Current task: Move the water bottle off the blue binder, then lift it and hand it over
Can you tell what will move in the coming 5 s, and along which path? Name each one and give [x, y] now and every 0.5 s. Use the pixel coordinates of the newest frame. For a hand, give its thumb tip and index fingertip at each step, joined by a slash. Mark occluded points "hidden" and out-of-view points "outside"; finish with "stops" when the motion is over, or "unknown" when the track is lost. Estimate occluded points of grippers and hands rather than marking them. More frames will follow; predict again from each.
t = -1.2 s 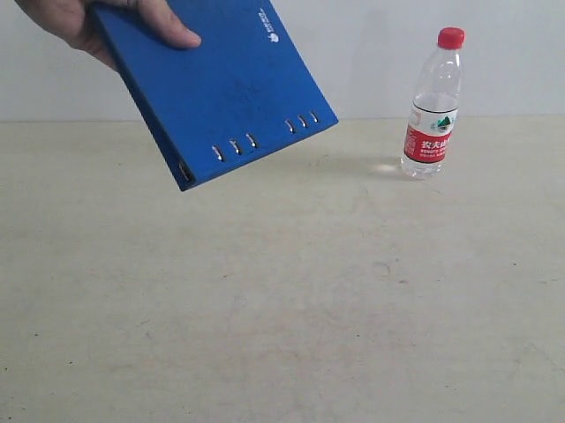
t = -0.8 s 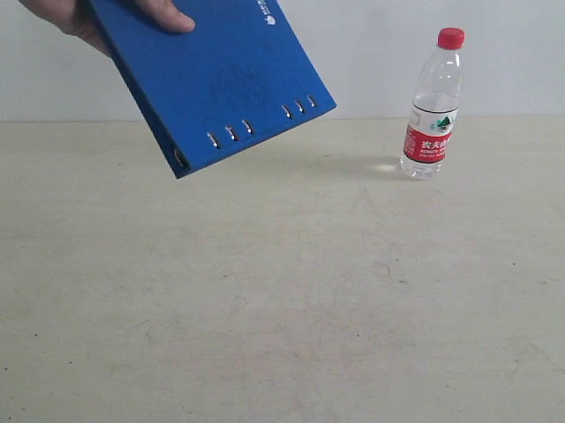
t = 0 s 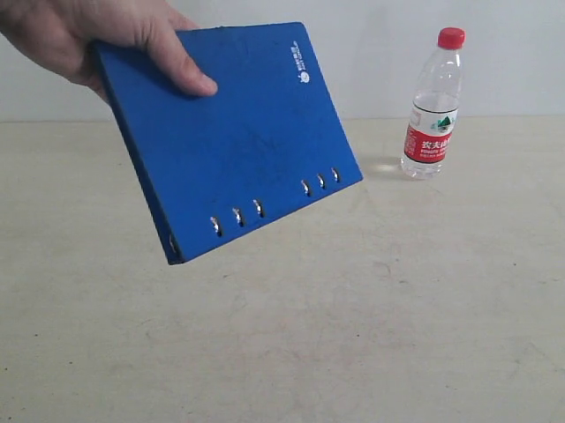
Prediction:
blue ring binder: [227, 134] [194, 91] [194, 132] [198, 157] [204, 172] [197, 169] [200, 167] [198, 164] [152, 140] [92, 125] [91, 152]
human hand: [214, 89]/[212, 42] [175, 49]/[177, 4] [175, 94]/[175, 54] [180, 121]/[180, 82] [189, 136]/[189, 95] [183, 136]/[184, 93] [186, 132]/[188, 89] [185, 129]/[188, 82] [127, 107]/[138, 48] [48, 98]/[71, 25] [46, 128]/[71, 50]

